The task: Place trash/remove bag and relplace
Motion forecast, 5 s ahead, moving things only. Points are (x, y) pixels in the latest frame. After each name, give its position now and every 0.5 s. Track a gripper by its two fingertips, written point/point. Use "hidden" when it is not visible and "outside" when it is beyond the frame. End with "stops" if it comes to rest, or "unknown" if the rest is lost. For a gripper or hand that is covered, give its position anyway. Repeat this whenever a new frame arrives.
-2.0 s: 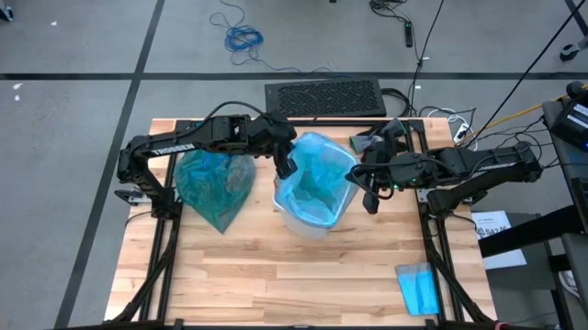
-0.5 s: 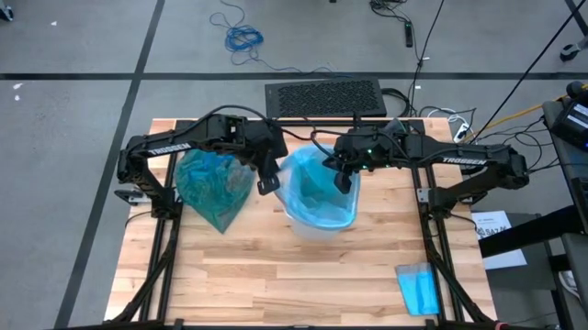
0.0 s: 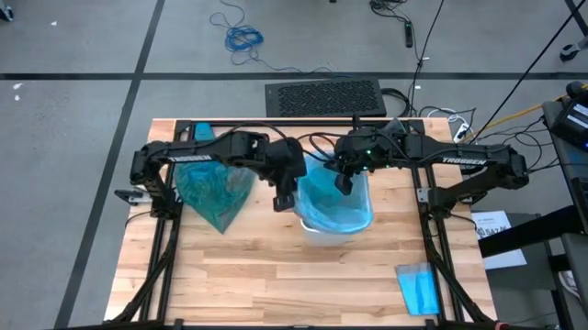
white plastic trash bin: (331, 201) (332, 203) (336, 204) (338, 205) (338, 205) (339, 205) (340, 205) stops
light blue trash bag liner: (333, 192) (332, 193) (334, 193) (337, 195) (337, 197) (338, 197) (339, 197) stops
robot's left gripper: (296, 188)/(296, 188) (292, 189)/(292, 189) (287, 198)/(287, 198) (295, 182)/(296, 186) (285, 184)/(294, 203) (291, 189)/(301, 213) (321, 215)/(321, 217) (341, 225)/(341, 225) (344, 230)/(344, 230) (342, 217)/(342, 217) (335, 244)/(335, 244)
robot's right gripper: (324, 165)/(324, 165) (324, 166)/(324, 166) (325, 168)/(325, 168) (325, 170)/(325, 170) (326, 170)/(326, 170) (327, 172)/(327, 172) (345, 185)/(345, 185) (366, 183)/(366, 183) (398, 173)/(398, 173) (387, 202)/(387, 202) (376, 209)/(376, 209)

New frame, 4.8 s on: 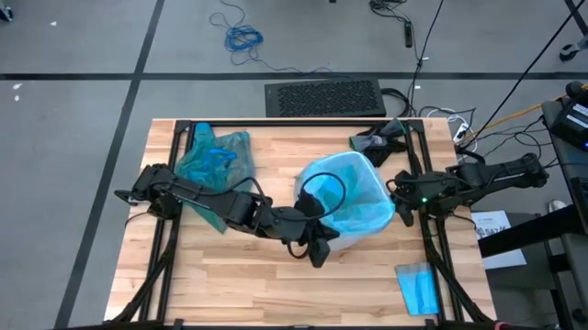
white plastic trash bin: (344, 202) (340, 203) (332, 204) (326, 204) (322, 204) (323, 204) (323, 204) (323, 205) (323, 204) (325, 201) (326, 199)
light blue trash bag liner: (345, 196) (340, 199) (332, 201) (325, 202) (322, 201) (322, 201) (322, 201) (322, 202) (322, 201) (324, 198) (326, 195)
robot's left gripper: (339, 233)/(339, 233) (334, 253)/(334, 253) (321, 229)/(321, 229) (310, 244)/(310, 244) (299, 241)/(299, 241) (294, 230)/(294, 230) (297, 227)/(297, 227) (294, 232)/(294, 232) (293, 236)/(293, 236) (299, 236)/(299, 236) (301, 230)/(301, 230)
robot's right gripper: (379, 208)/(379, 208) (372, 215)/(372, 215) (362, 220)/(362, 220) (356, 224)/(356, 224) (353, 224)/(353, 224) (356, 222)/(356, 222) (355, 220)/(355, 220) (355, 219)/(355, 219) (355, 217)/(355, 217) (354, 216)/(354, 216) (361, 200)/(361, 200)

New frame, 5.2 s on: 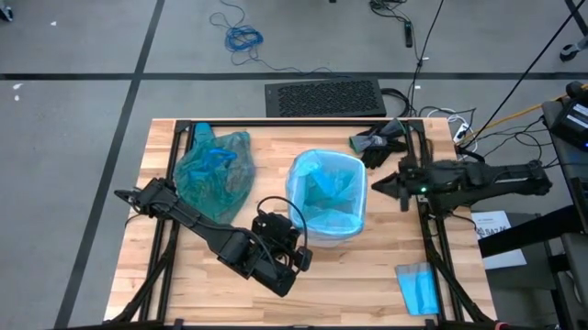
robot's left gripper: (301, 230)/(301, 230) (300, 229)/(300, 229) (300, 227)/(300, 227) (302, 229)/(302, 229) (320, 243)/(320, 243) (317, 223)/(317, 223) (318, 223)/(318, 223) (315, 227)/(315, 227) (287, 164)/(287, 164) (275, 127)/(275, 127) (295, 140)/(295, 140)
robot's right gripper: (370, 189)/(370, 189) (365, 185)/(365, 185) (359, 191)/(359, 191) (355, 195)/(355, 195) (356, 193)/(356, 193) (356, 193)/(356, 193) (356, 193)/(356, 193) (357, 191)/(357, 191) (357, 189)/(357, 189) (357, 184)/(357, 184) (356, 184)/(356, 184)

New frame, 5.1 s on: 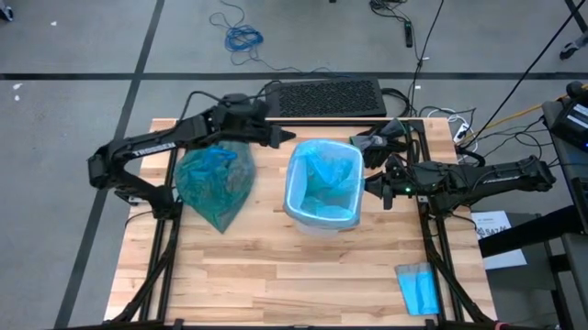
white plastic trash bin: (323, 188) (323, 188) (323, 189) (325, 190) (333, 192) (337, 193) stops
light blue trash bag liner: (323, 184) (323, 184) (323, 186) (325, 186) (333, 188) (337, 189) stops
robot's left gripper: (296, 137)/(296, 137) (295, 148)/(295, 148) (301, 158)/(301, 158) (303, 166)/(303, 166) (301, 164)/(301, 164) (301, 164)/(301, 164) (286, 157)/(286, 157) (287, 163)/(287, 163) (293, 171)/(293, 171) (293, 171)/(293, 171) (298, 168)/(298, 168)
robot's right gripper: (356, 184)/(356, 184) (356, 184)/(356, 184) (356, 184)/(356, 184) (352, 187)/(352, 187) (366, 174)/(366, 174) (373, 177)/(373, 177) (386, 172)/(388, 168) (360, 162)/(360, 162) (336, 181)/(336, 181) (327, 194)/(327, 194) (327, 200)/(327, 200)

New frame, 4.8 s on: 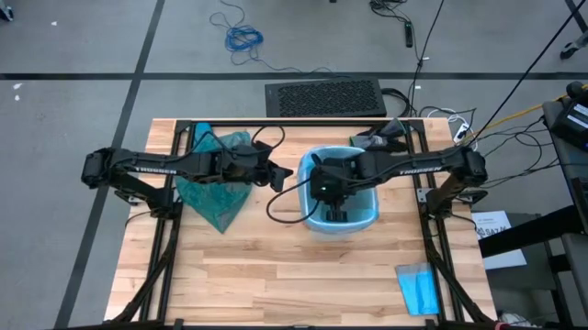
white plastic trash bin: (337, 193) (339, 194) (341, 194) (342, 194) (342, 194) (343, 194) (345, 195) (345, 195) (345, 196) (342, 197) (325, 198)
light blue trash bag liner: (337, 190) (339, 190) (341, 191) (342, 192) (342, 192) (343, 192) (345, 192) (345, 193) (345, 194) (342, 195) (325, 196)
robot's left gripper: (293, 172)/(293, 172) (300, 162)/(300, 162) (310, 173)/(310, 173) (308, 171)/(308, 171) (285, 190)/(285, 190) (307, 213)/(307, 213) (317, 224)/(317, 224) (315, 230)/(315, 230) (309, 221)/(309, 221) (301, 190)/(301, 190) (295, 186)/(295, 186)
robot's right gripper: (323, 198)/(323, 198) (328, 203)/(328, 203) (329, 206)/(329, 206) (329, 206)/(329, 206) (329, 206)/(329, 206) (327, 207)/(327, 207) (327, 207)/(327, 207) (333, 202)/(333, 202) (370, 161)/(370, 161) (372, 179)/(372, 179) (349, 189)/(349, 189)

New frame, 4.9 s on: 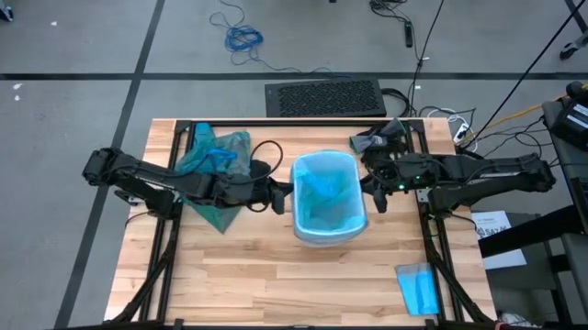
white plastic trash bin: (329, 198) (313, 199) (320, 202) stops
light blue trash bag liner: (329, 196) (313, 196) stops
robot's left gripper: (300, 186)/(300, 186) (279, 181)/(279, 181) (287, 198)/(287, 198) (287, 198)/(287, 198) (287, 197)/(287, 197) (287, 197)/(287, 197) (287, 197)/(287, 197) (287, 197)/(287, 197) (288, 182)/(288, 182) (286, 183)/(286, 183) (272, 191)/(272, 191)
robot's right gripper: (353, 188)/(353, 188) (346, 188)/(346, 188) (355, 199)/(355, 199) (357, 199)/(357, 199) (351, 171)/(351, 171) (368, 176)/(368, 176) (361, 218)/(361, 218) (356, 224)/(356, 224) (362, 186)/(362, 186) (356, 175)/(356, 175) (355, 191)/(355, 191)

